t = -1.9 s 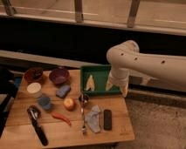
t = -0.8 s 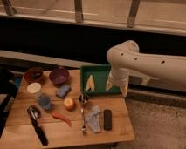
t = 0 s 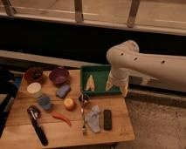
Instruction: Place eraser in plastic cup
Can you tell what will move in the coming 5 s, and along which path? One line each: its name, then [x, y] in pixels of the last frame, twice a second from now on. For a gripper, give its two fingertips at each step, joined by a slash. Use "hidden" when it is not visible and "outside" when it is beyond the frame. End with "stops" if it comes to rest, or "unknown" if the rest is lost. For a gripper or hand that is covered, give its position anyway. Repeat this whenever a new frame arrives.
black rectangular eraser: [108, 120] [108, 120] [108, 120] [108, 120] [108, 120] [108, 120] [108, 121] [108, 122] [109, 118] [108, 105] [99, 93]
robot's right gripper: [109, 89]/[127, 95] [108, 94]/[127, 99] [105, 103]/[123, 106] [104, 109]/[121, 112] [104, 109]/[121, 112] [104, 111]/[120, 115] [105, 114]/[118, 117] [110, 116]/[112, 117] [111, 114]/[112, 114] [113, 99]/[115, 99] [103, 87]/[104, 87]

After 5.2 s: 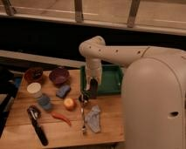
black rectangular eraser: [93, 89] [86, 87] [79, 85] [70, 83] [56, 86] [42, 88] [39, 88] [41, 89] [42, 90] [42, 92] [40, 94]
robot's right gripper: [96, 83]/[97, 83] [81, 79]/[82, 78] [82, 79]/[83, 78] [72, 76]/[73, 76] [53, 76]/[54, 76] [39, 81]/[40, 81] [39, 81]/[40, 81] [43, 81]/[44, 80] [43, 83]/[44, 82] [43, 85]/[44, 85] [40, 87]/[42, 87]

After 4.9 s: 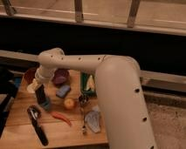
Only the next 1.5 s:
black rectangular eraser: [40, 94] [42, 92] [43, 94] [44, 98]
robot's right gripper: [41, 87]/[42, 87] [36, 88]/[47, 84] [35, 88]/[52, 82] [33, 92]/[51, 85]

